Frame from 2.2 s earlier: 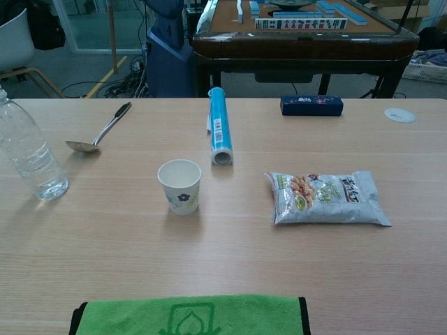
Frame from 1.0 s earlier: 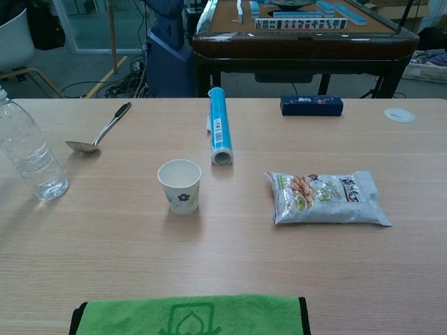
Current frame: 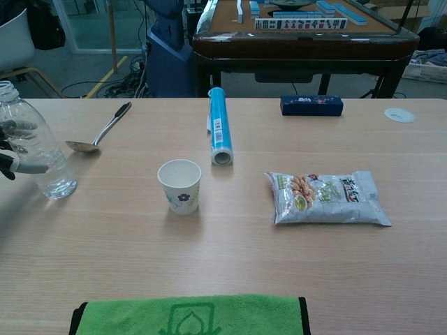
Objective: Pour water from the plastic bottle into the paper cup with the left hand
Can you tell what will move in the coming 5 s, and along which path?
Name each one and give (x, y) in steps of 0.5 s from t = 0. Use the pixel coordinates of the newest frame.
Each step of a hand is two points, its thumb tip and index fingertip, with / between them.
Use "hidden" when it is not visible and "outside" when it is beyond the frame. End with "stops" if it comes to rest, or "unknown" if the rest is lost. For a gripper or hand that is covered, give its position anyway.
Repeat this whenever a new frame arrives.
clear plastic water bottle: (36, 145) (42, 144) (45, 144) (52, 144) (52, 143) (59, 133) (78, 132) (92, 139) (97, 145) (99, 144) (105, 142)
left robot hand: (47, 169)/(36, 126) (60, 165)/(47, 127) (67, 158)/(53, 127) (73, 155)/(61, 131) (74, 154)/(65, 138) (81, 149)/(72, 129) (93, 156)/(90, 127) (100, 165)/(104, 131) (99, 168)/(108, 134) (97, 166)/(109, 132) (100, 164)/(114, 131)

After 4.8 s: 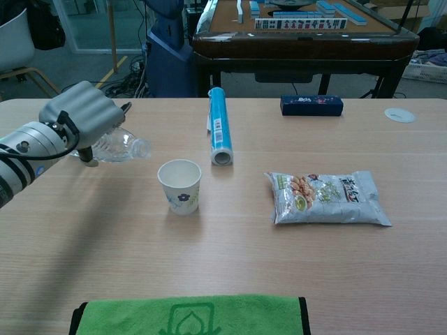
clear plastic water bottle: (102, 143) (110, 142) (114, 140) (116, 139) (116, 138) (112, 149) (103, 156) (84, 147) (53, 133) (29, 135) (27, 146)
left robot hand: (97, 164)/(110, 131) (104, 163)/(120, 130) (108, 162)/(127, 130) (109, 160)/(131, 130) (108, 158)/(131, 131) (106, 169)/(124, 138) (103, 177)/(110, 142) (96, 167)/(88, 135) (77, 150)/(59, 129) (56, 148)/(37, 131) (51, 163)/(36, 141)

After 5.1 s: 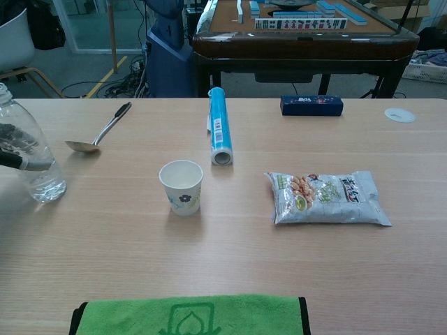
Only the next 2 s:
left robot hand: (50, 166)/(36, 143) (38, 171)/(23, 130) (6, 178)/(0, 136) outside outside

